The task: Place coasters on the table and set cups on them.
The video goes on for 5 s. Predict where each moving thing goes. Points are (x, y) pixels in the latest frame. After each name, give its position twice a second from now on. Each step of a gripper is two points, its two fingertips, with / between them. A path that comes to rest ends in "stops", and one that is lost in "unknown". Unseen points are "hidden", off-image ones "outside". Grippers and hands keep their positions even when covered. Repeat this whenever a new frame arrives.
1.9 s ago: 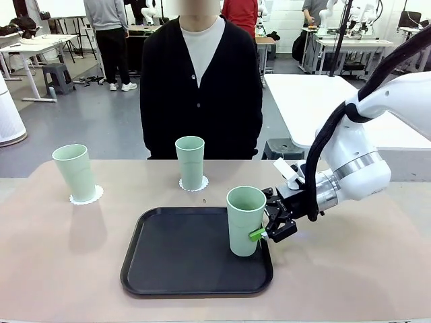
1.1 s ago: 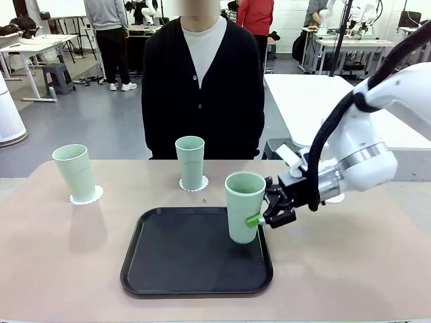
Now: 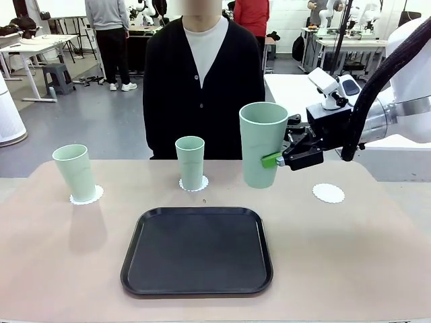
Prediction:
light green cup: (262, 143) (314, 123) (365, 104) (376, 100) (364, 125) (350, 151) (343, 158) (341, 164) (339, 166) (337, 168) (336, 170)
robot's right gripper: (257, 142)/(264, 162) (327, 116)/(335, 129) (365, 100)/(373, 110) (367, 101)/(374, 111) (357, 127)/(363, 136) (343, 151)/(350, 161) (336, 156)/(344, 165) (334, 164)/(343, 173) (333, 167)/(342, 178) (330, 167)/(339, 178) (329, 167)/(338, 178)

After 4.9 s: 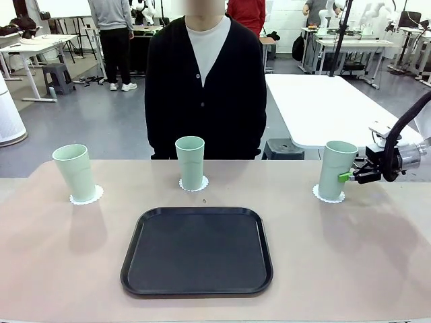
robot's right gripper: (329, 167)/(338, 178) (329, 167)/(338, 178) (327, 168)/(336, 180) (327, 168)/(338, 180) (327, 169)/(338, 182) (328, 172)/(340, 184) (331, 173)/(343, 185) (337, 172)/(349, 183) (379, 162)/(382, 172) (397, 136)/(381, 142) (419, 114)/(391, 122)

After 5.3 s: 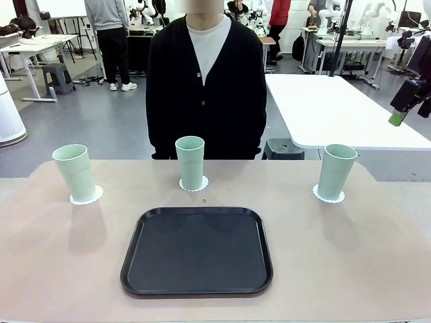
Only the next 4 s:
robot's right gripper: (422, 116)/(394, 123) (421, 113)/(393, 121) (421, 113)/(393, 121) outside/(418, 122) outside outside outside outside outside

